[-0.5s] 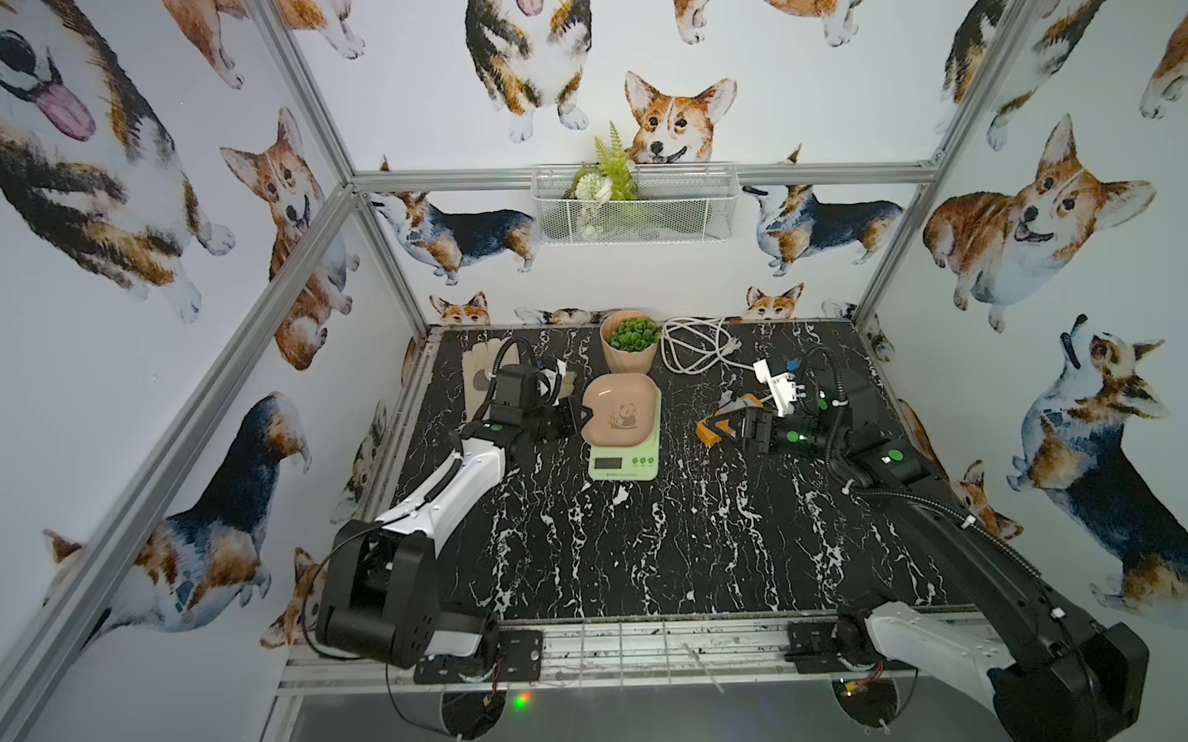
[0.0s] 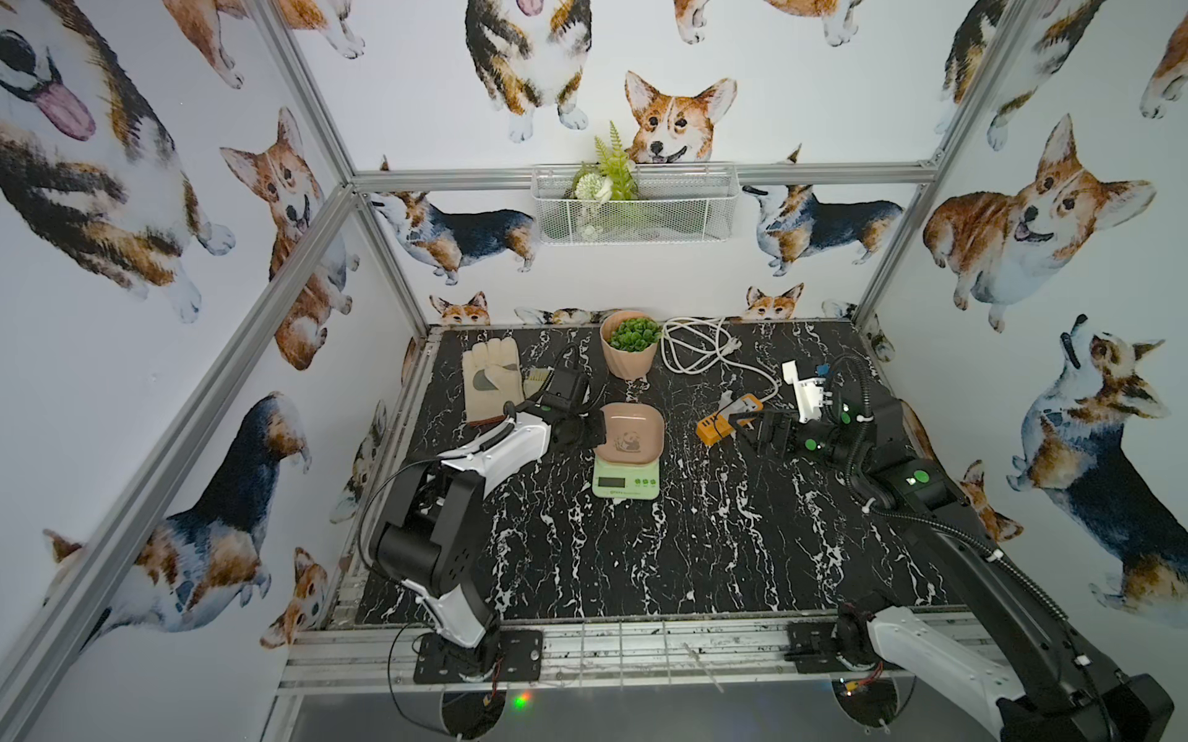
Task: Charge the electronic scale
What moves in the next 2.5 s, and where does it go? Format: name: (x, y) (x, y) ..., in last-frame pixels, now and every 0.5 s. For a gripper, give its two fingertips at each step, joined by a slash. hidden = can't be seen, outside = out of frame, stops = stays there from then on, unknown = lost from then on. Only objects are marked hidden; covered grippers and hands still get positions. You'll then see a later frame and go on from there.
left gripper: (605, 438)/(598, 440) (605, 441)/(598, 443) (533, 441)/(525, 442) (498, 447)/(490, 447) (520, 446)/(513, 446) (523, 441)/(516, 441)
right gripper: (730, 419)/(742, 445) (754, 421)/(765, 449) (791, 449)/(799, 462) (803, 460)/(809, 466) (787, 446)/(795, 454) (789, 443)/(796, 451)

